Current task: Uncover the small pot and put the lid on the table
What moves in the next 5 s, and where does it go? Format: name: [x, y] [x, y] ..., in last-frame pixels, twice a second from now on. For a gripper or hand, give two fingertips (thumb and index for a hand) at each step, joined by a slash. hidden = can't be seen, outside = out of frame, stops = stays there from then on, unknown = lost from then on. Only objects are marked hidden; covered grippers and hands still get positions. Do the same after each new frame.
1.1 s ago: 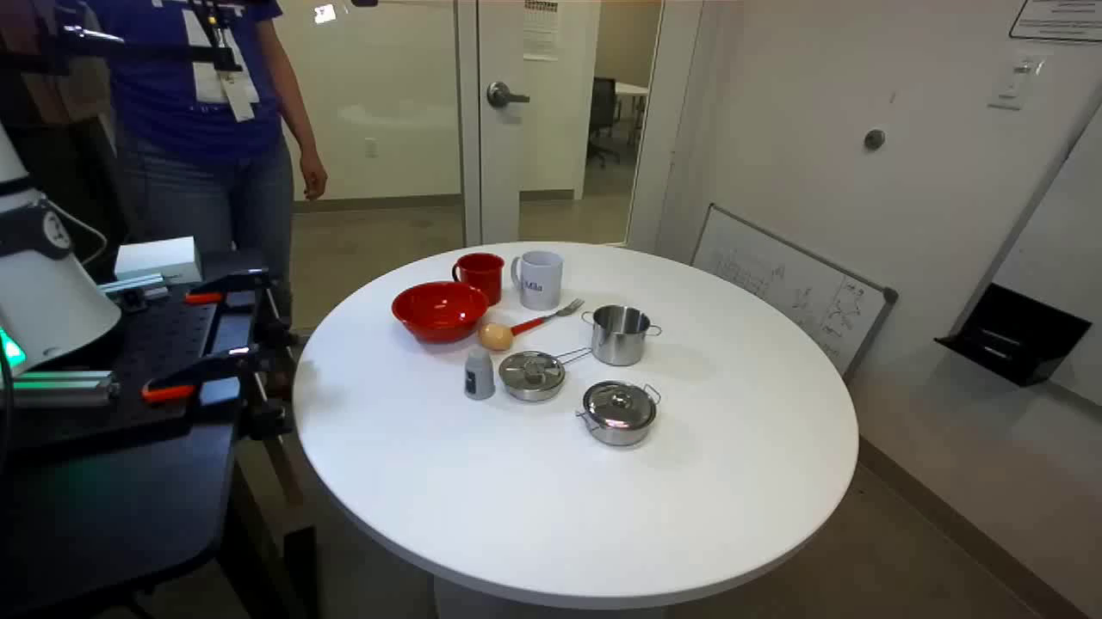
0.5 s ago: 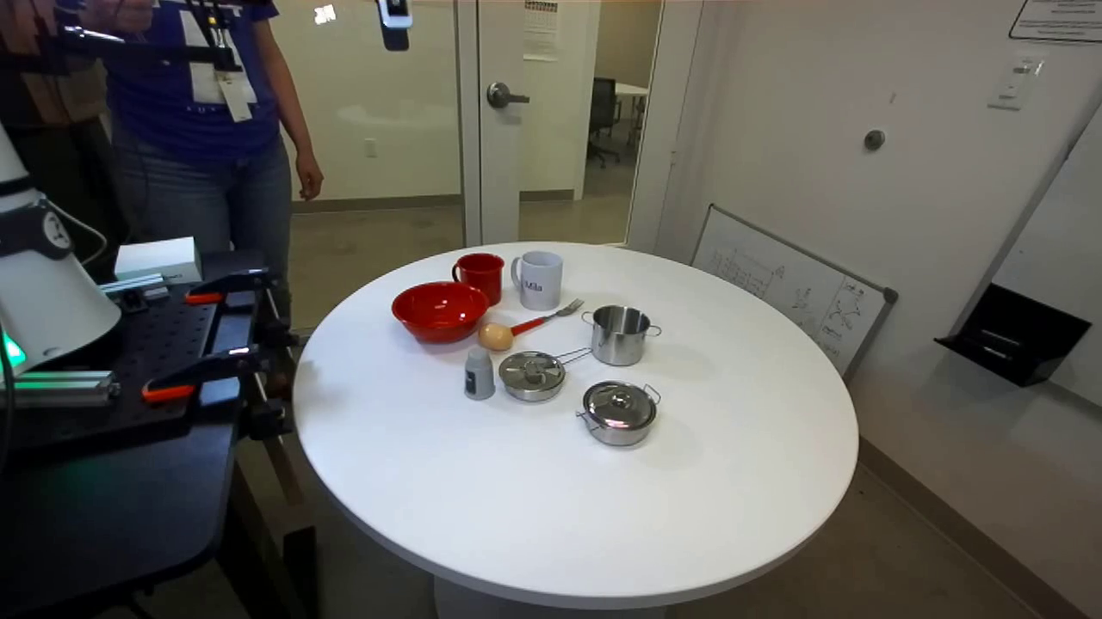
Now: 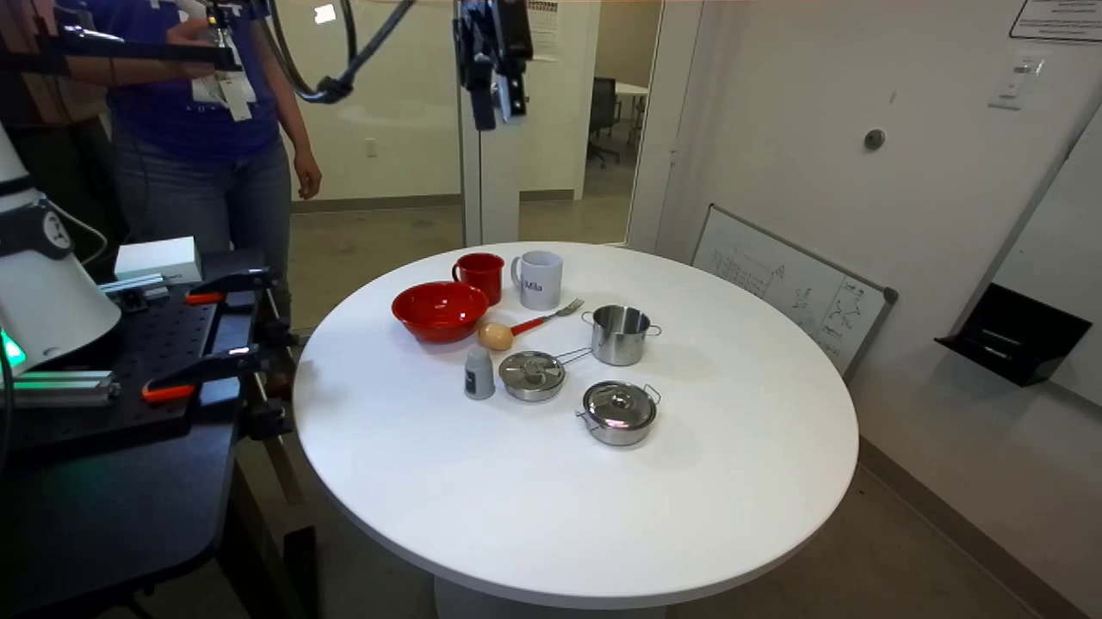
human hand on the left: [203, 21]/[217, 34] [163, 6]/[185, 18] [79, 14]/[91, 29] [72, 16]/[84, 32] [114, 3]/[129, 21] [123, 29]/[140, 46] [132, 52]/[150, 69] [136, 55]/[153, 73] [135, 57]/[153, 75] [121, 51]/[138, 68] [73, 34]/[90, 48]
gripper: [516, 122]/[488, 130] [585, 194]/[548, 192] [584, 194]/[547, 192] [578, 261]/[546, 239] [604, 313]/[571, 285] [617, 360]/[586, 326] [624, 402]/[594, 363] [632, 413]/[602, 373] [631, 417]/[607, 385] [626, 408]/[619, 399] [631, 406]/[625, 398]

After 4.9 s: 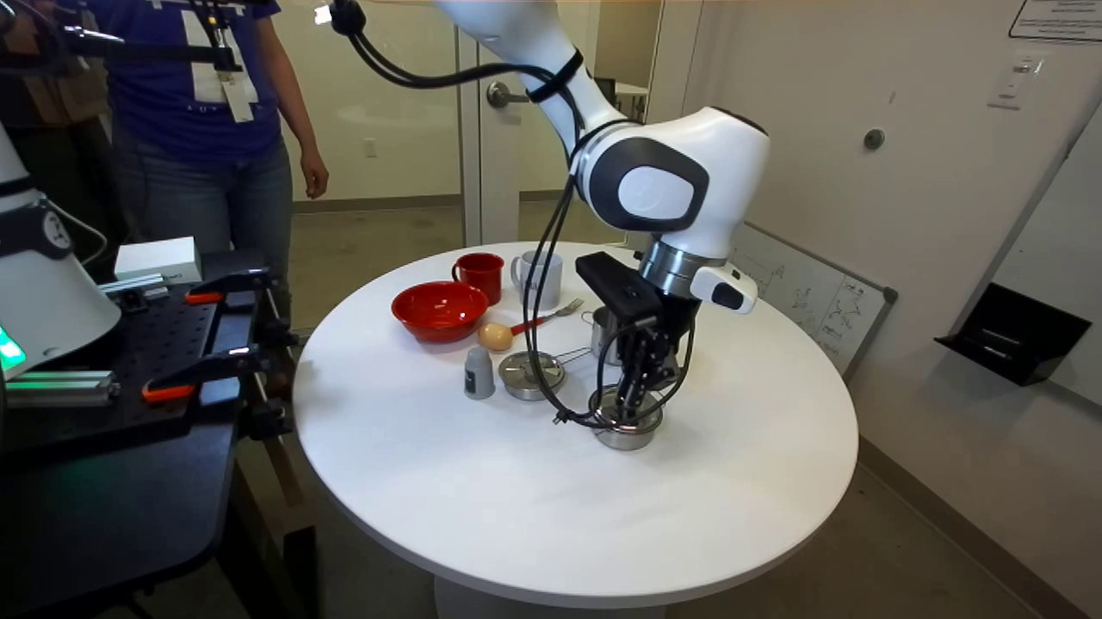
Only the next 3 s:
small steel pot lid: [625, 407] [622, 380] [570, 399] [533, 421] [524, 435] [530, 445] [532, 447]
human hand on the left: [76, 34]/[93, 48] [55, 29]/[70, 45] [28, 27]/[43, 43] [28, 37]/[46, 53] [36, 58]/[57, 76] [32, 50]/[54, 71] [24, 34]/[43, 51]
gripper: [629, 408]/[623, 399] [626, 379]/[621, 371] [571, 397]/[570, 387] [531, 418]/[532, 409] [521, 434]/[524, 424] [528, 442]/[532, 432] [530, 450]/[542, 418]

